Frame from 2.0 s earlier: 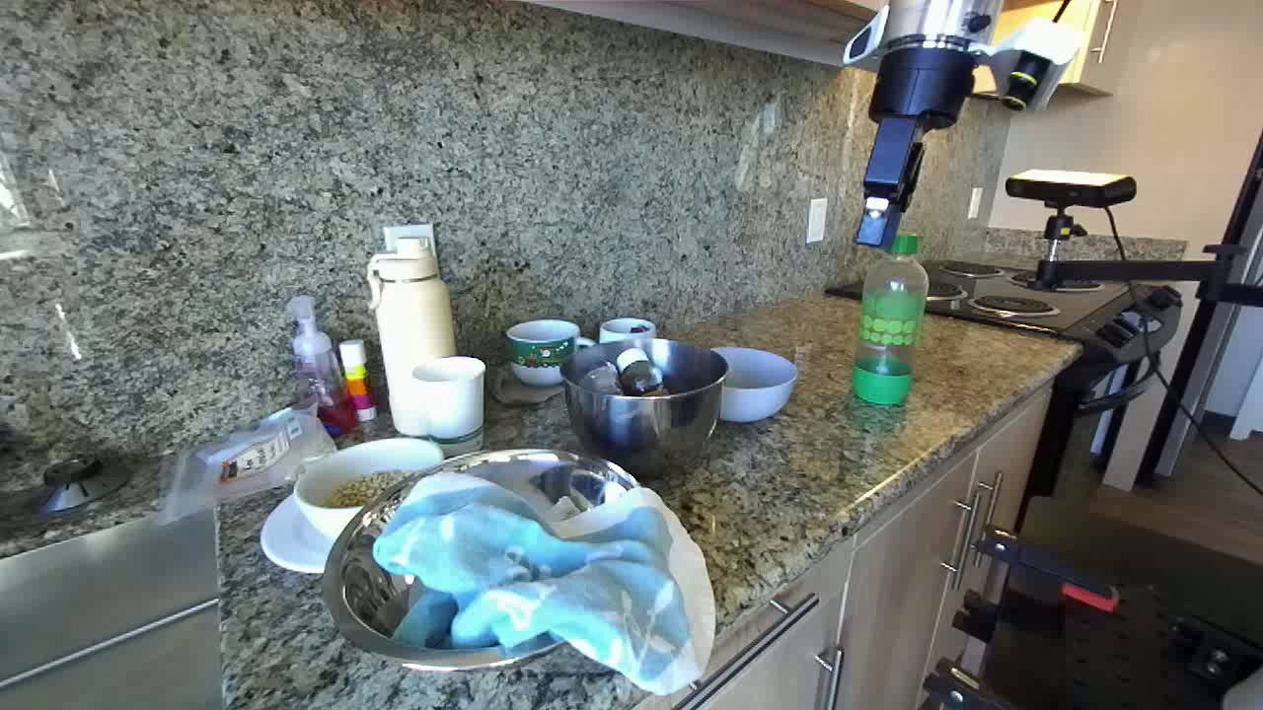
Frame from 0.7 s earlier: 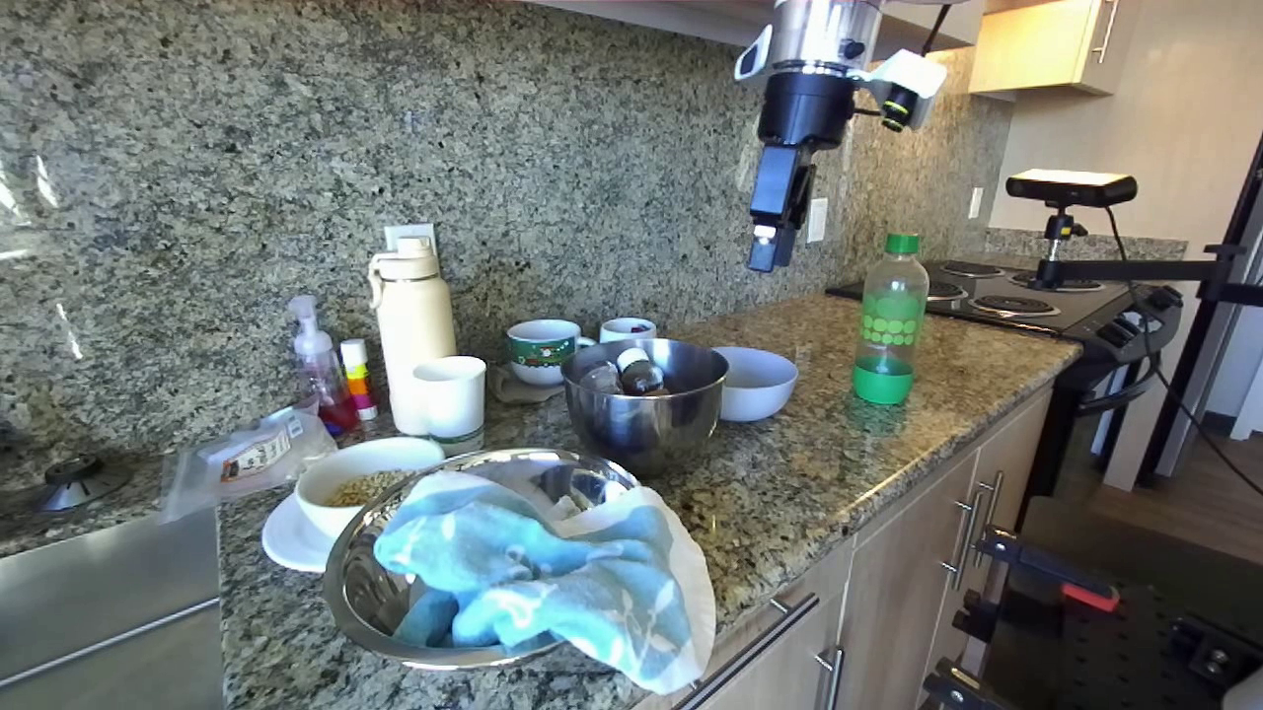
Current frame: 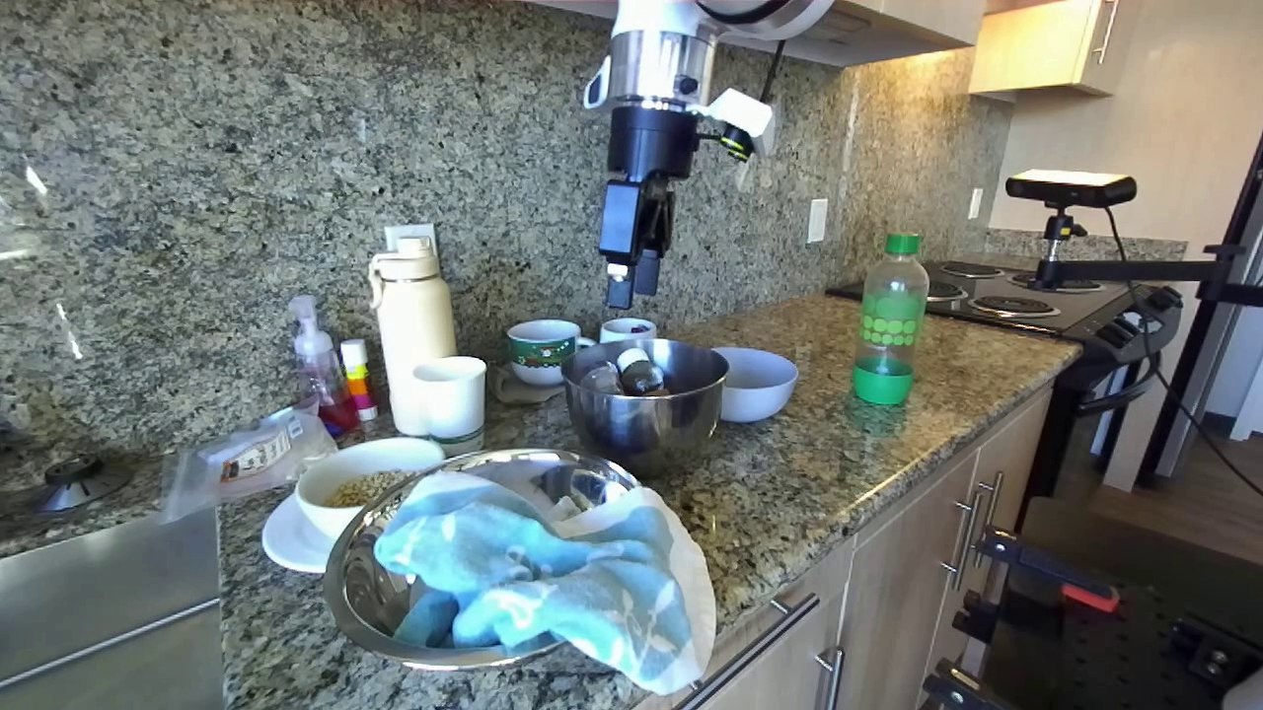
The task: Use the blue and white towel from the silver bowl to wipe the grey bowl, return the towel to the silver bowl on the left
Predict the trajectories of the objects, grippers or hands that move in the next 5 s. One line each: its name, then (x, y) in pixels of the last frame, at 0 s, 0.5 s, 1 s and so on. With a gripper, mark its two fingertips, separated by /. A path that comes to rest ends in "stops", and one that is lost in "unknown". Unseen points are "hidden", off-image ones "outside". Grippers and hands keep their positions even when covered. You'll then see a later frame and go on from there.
blue and white towel: (551, 576) (551, 576) (551, 576) (551, 576) (551, 576) (551, 576) (551, 578) (552, 578) (558, 578) (559, 564) (560, 549)
gripper: (645, 293)/(621, 305) (569, 331)/(542, 351) (511, 385)/(480, 418) (491, 427)/(458, 468) (493, 464)/(460, 510) (479, 476)/(445, 522) (478, 486)/(444, 531) (475, 499)/(446, 538) (467, 509)/(457, 523) (464, 501)/(462, 503) (474, 462)/(472, 463)

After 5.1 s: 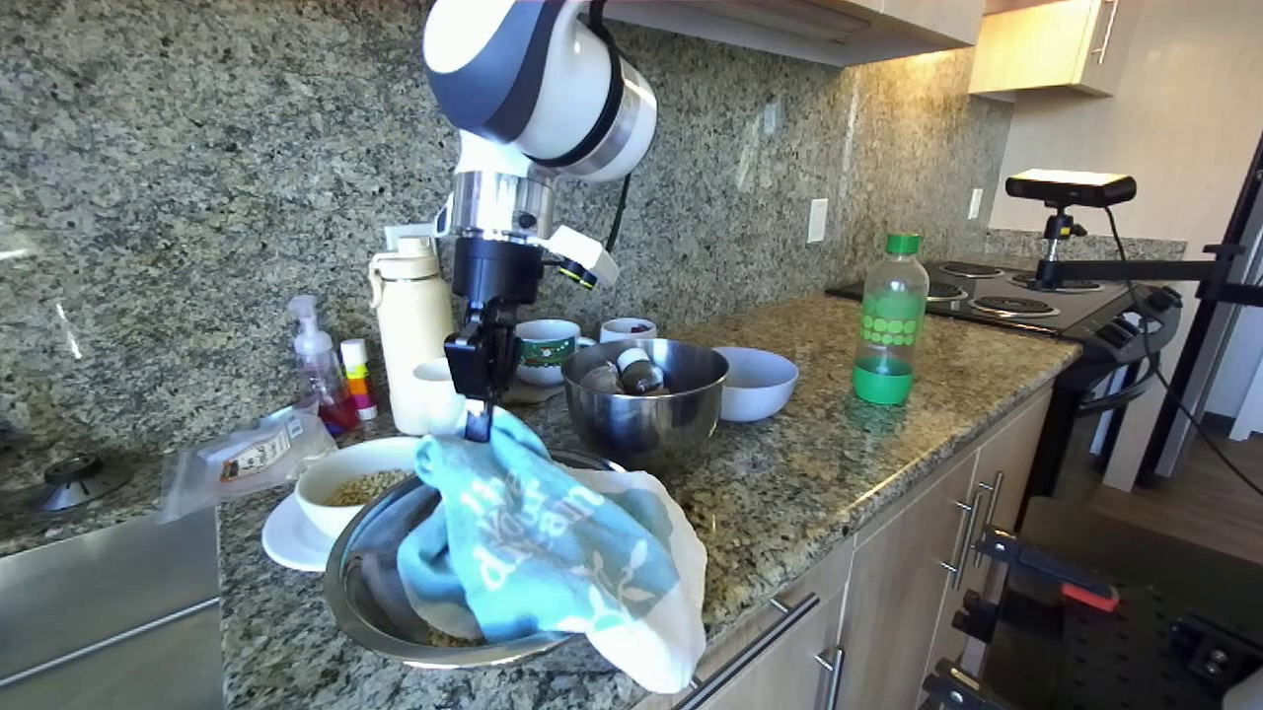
blue and white towel: (560, 544) (568, 483) (575, 421) (603, 370) (657, 340) (703, 339) (705, 345) (705, 351) (698, 368) (690, 378) (690, 381)
gripper: (480, 438)/(479, 439) (504, 324)/(502, 324) (573, 258)/(571, 258) (666, 238)/(664, 238) (743, 229)/(740, 229) (777, 236)/(775, 236) (776, 239)/(774, 239) (777, 249)/(774, 249) (776, 293)/(774, 293) (774, 331)/(772, 331) (767, 359)/(764, 359)

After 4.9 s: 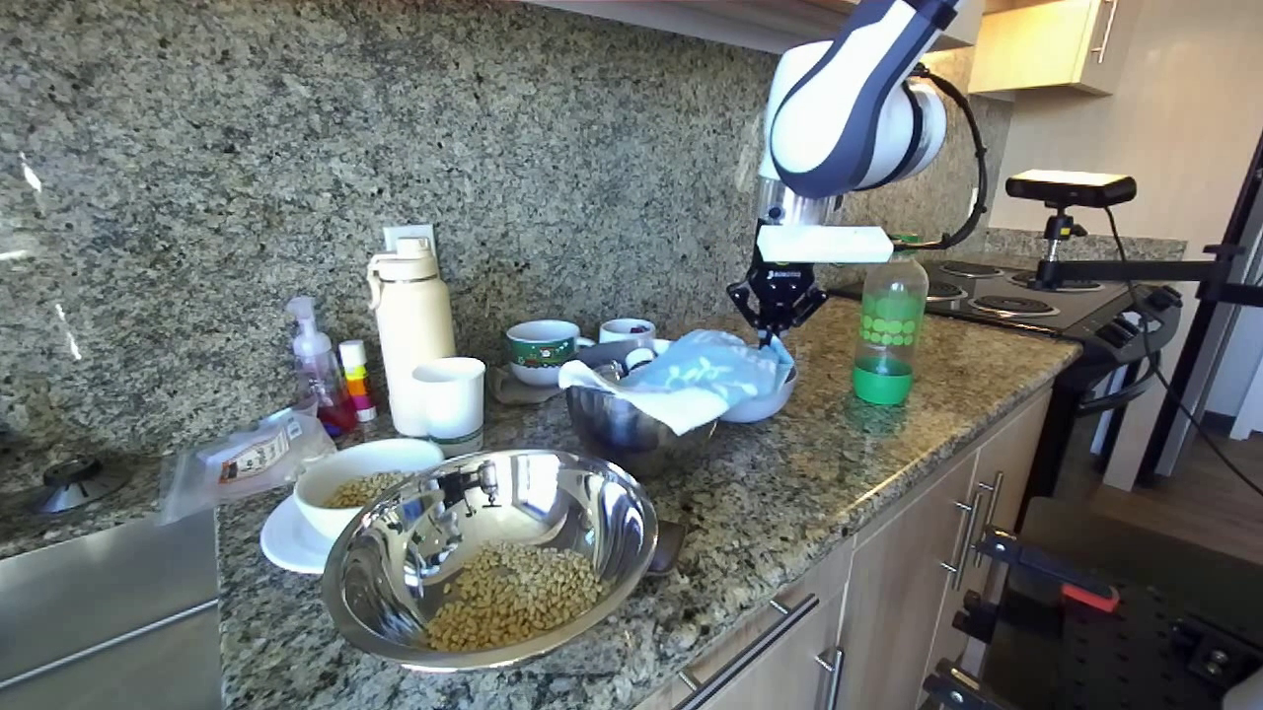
blue and white towel: (689, 381) (692, 381) (713, 373) stops
gripper: (770, 352)/(767, 352) (766, 385)/(763, 385) (779, 388)/(777, 388) (755, 373)/(753, 372) (711, 375)/(708, 375) (756, 385)/(753, 385) (782, 372)/(779, 372) (753, 363)/(751, 363) (720, 378)/(718, 377) (765, 389)/(762, 389) (783, 366)/(781, 366)

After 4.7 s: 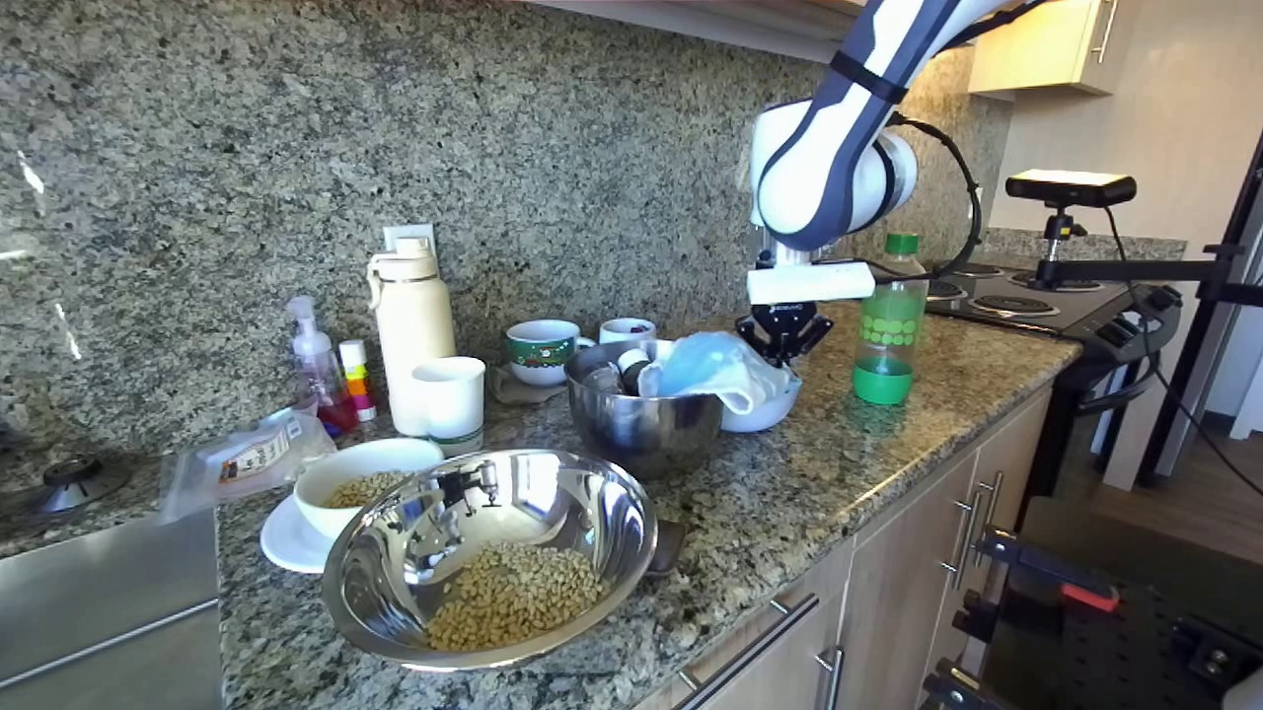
blue and white towel: (712, 373) (713, 361) (714, 350) (712, 339) (704, 329) (700, 327) (670, 326) (582, 338) (536, 352) (528, 378) (539, 412)
gripper: (784, 378)/(781, 378) (778, 358)/(776, 358) (770, 322)/(768, 322) (739, 262)/(736, 261) (685, 246)/(683, 245) (687, 245)/(684, 245) (609, 247)/(607, 247) (474, 272)/(471, 272) (425, 301)/(421, 302) (362, 356)/(357, 356) (407, 441)/(403, 442)

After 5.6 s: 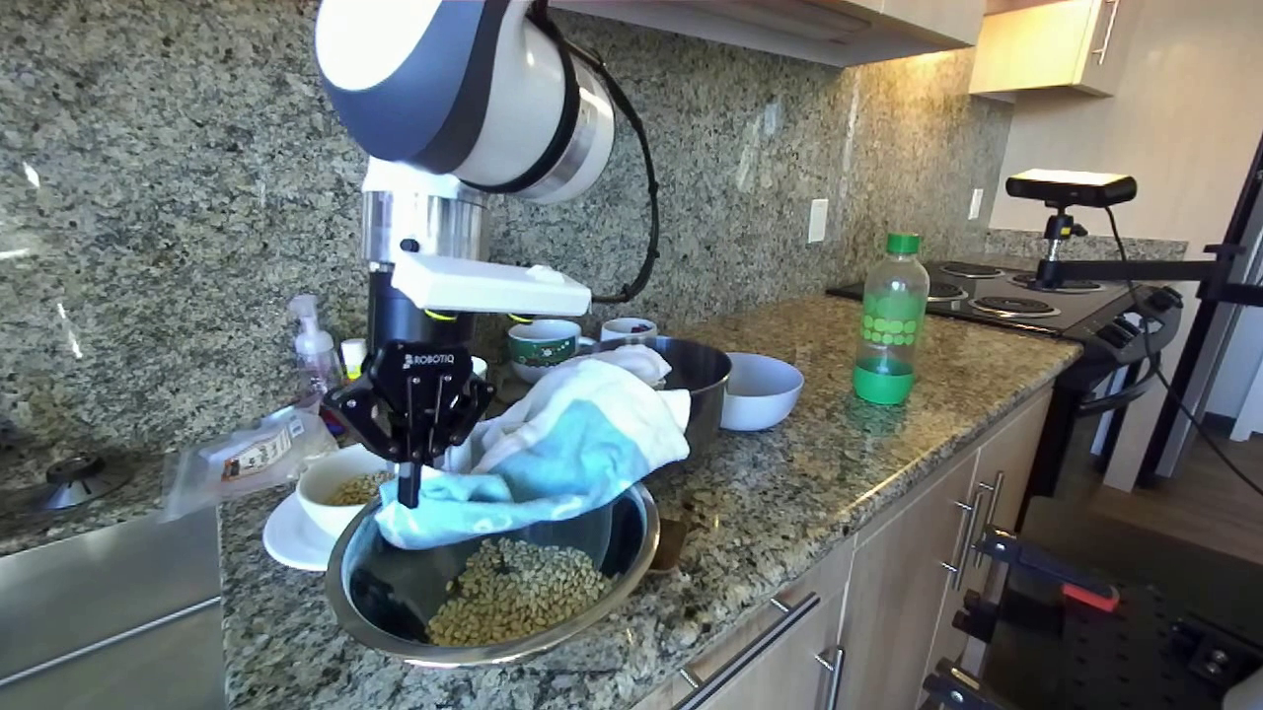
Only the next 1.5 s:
blue and white towel: (553, 454) (544, 472) (538, 483) (537, 483)
gripper: (416, 500)/(411, 501) (430, 521)/(399, 531) (466, 433)/(386, 456) (507, 313)/(426, 331)

